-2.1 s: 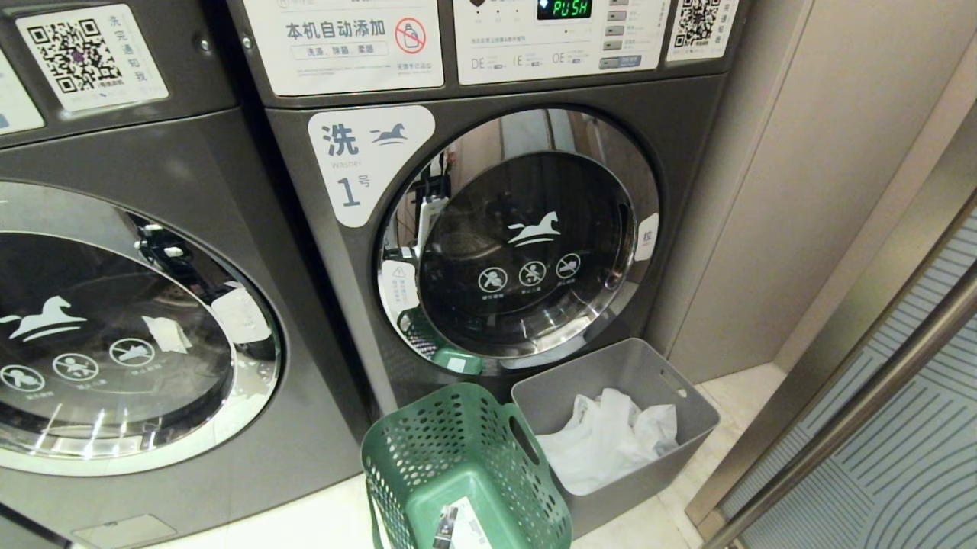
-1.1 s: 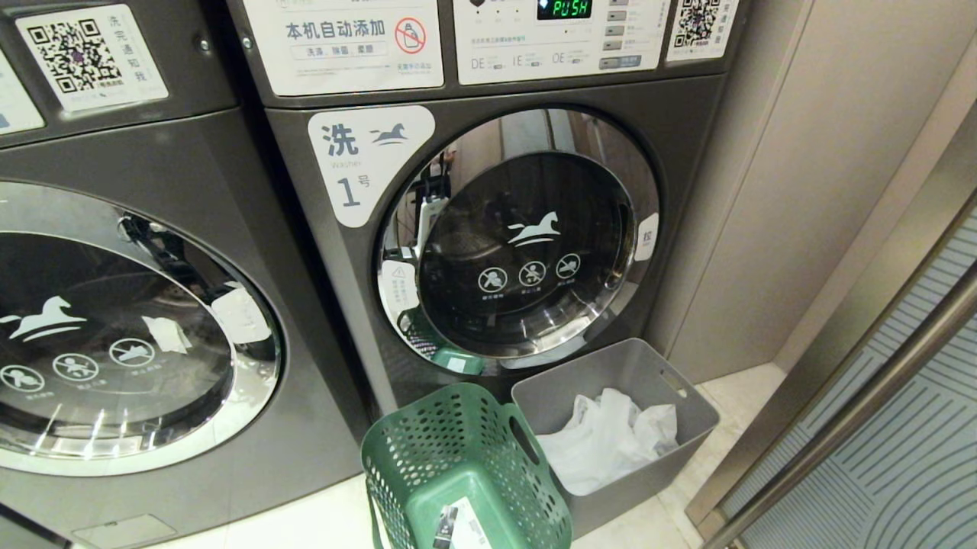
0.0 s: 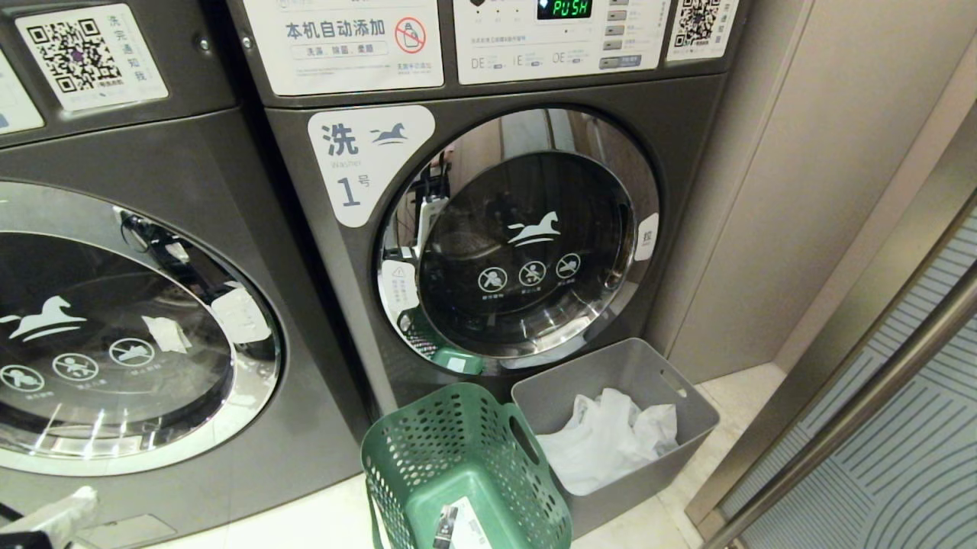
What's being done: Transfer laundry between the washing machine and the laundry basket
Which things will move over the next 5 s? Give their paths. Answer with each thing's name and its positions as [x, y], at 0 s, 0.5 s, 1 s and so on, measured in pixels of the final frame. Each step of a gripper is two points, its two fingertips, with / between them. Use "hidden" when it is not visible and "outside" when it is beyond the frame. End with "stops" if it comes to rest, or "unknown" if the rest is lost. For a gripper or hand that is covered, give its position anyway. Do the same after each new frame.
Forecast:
robot's left gripper: [95, 493]/[99, 492] [163, 402]/[166, 401] [189, 368]/[191, 367] [201, 357]/[203, 357] [225, 346]/[227, 346] [248, 338]/[249, 339] [249, 333]/[250, 334] [240, 365]/[242, 366] [218, 361]/[235, 368] [223, 363]/[224, 364] [213, 359]/[231, 366]

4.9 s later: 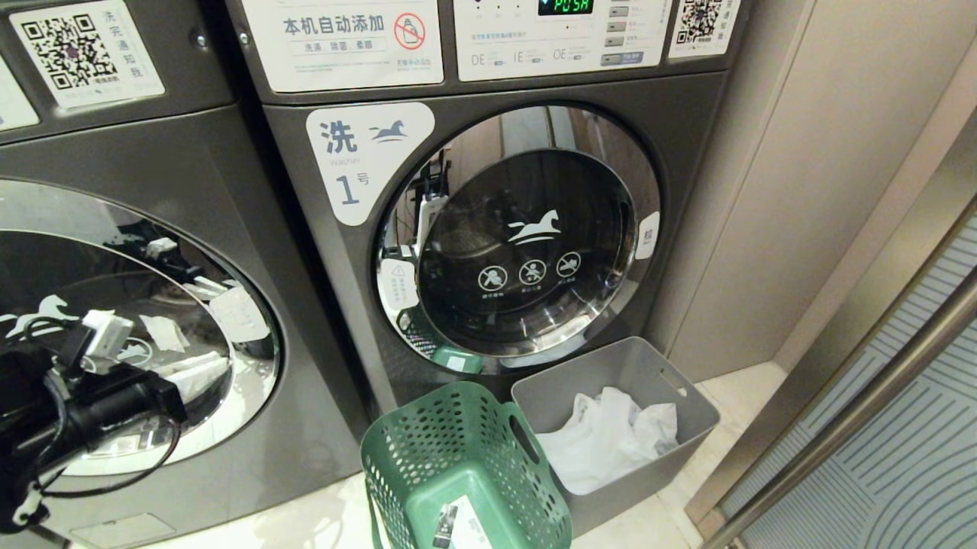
robot's left gripper: [218, 362]/[228, 365] [194, 345]/[229, 356] [199, 334]/[243, 348] [217, 325]/[258, 336] [235, 323]/[271, 336] [245, 318]/[278, 333] [241, 323]/[277, 340] [238, 319]/[274, 337] [246, 320]/[279, 339] [262, 322]/[289, 344] [278, 328]/[297, 354]

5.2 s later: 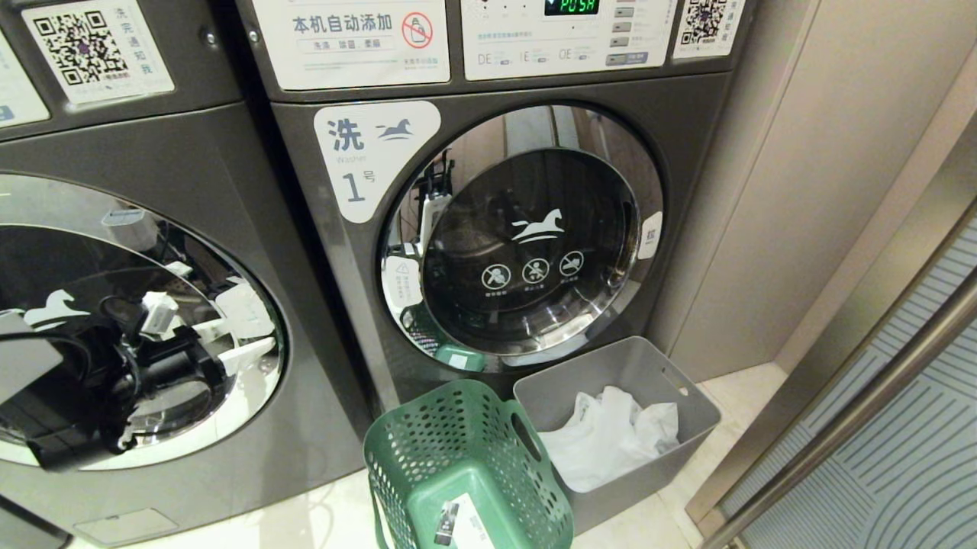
round glass washing machine door: [81, 325] [79, 325] [79, 331] [74, 334] [68, 345] [50, 384] [26, 440] [2, 496] hidden hidden hidden
robot's left gripper: [281, 329]/[298, 357] [282, 334]/[298, 365] [273, 339]/[288, 370] [211, 344]/[232, 372] [151, 350]/[180, 377] outside outside stops

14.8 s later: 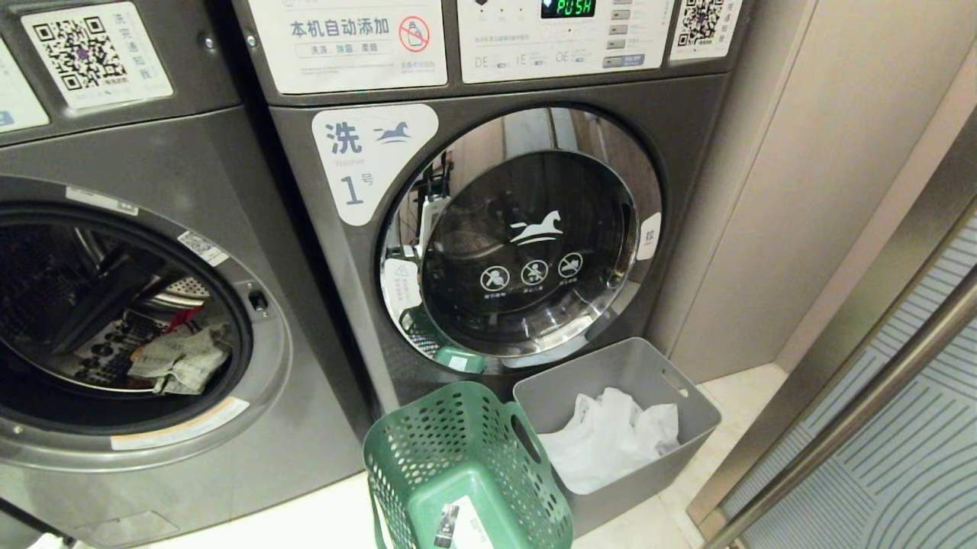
round glass washing machine door: hidden hidden hidden hidden hidden hidden hidden [30, 314] [63, 290] [77, 288] [95, 287]
robot's left gripper: [52, 545]/[57, 544] outside outside stops

